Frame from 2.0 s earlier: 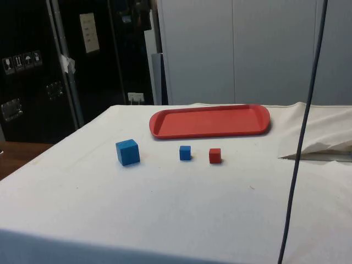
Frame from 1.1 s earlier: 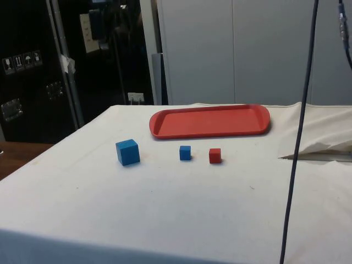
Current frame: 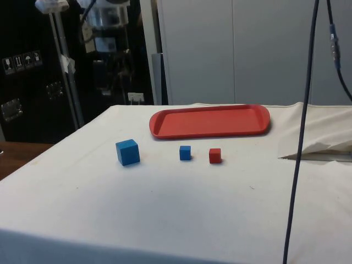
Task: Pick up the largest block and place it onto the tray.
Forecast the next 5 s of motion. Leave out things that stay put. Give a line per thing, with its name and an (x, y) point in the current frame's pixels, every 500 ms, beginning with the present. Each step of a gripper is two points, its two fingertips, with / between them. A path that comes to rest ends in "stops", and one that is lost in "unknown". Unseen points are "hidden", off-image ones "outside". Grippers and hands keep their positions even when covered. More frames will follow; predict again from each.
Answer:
large blue cube: (128, 152) (128, 152) (128, 152) (128, 152) (128, 152) (128, 152) (128, 152) (127, 152) (127, 152) (127, 152) (125, 138)
black two-finger gripper: (108, 104)/(129, 92) (114, 117)/(134, 104) (113, 126)/(134, 112) (111, 135)/(135, 120) (111, 143)/(136, 128) (111, 150)/(138, 135) (111, 155)/(139, 141) (112, 157)/(139, 143) (115, 157)/(137, 144) (117, 157)/(135, 146) (116, 144)/(132, 133)

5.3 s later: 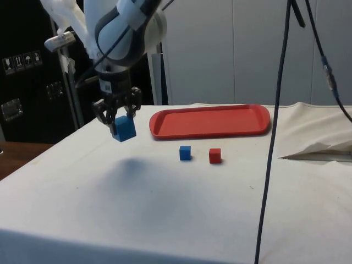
large blue cube: (123, 128) (136, 121) (148, 114) (159, 107) (171, 103) (185, 102) (195, 102) (202, 105) (199, 110) (199, 113) (199, 115)
black two-finger gripper: (114, 135)/(131, 123) (127, 127)/(143, 116) (140, 119)/(155, 109) (151, 112)/(166, 102) (164, 108)/(178, 99) (177, 107)/(191, 97) (187, 107)/(201, 98) (194, 110)/(208, 101) (193, 115)/(205, 106) (191, 117)/(205, 108) (189, 118)/(207, 109)

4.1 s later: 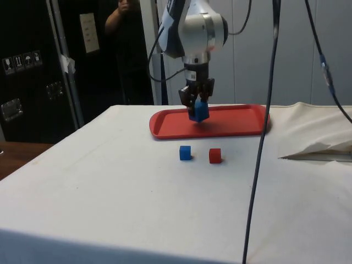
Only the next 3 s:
black two-finger gripper: (192, 116)/(205, 107) (190, 117)/(206, 108) (189, 118)/(207, 109) (185, 112)/(205, 104) (178, 97)/(198, 89) (167, 87)/(186, 79) (158, 82)/(177, 74)

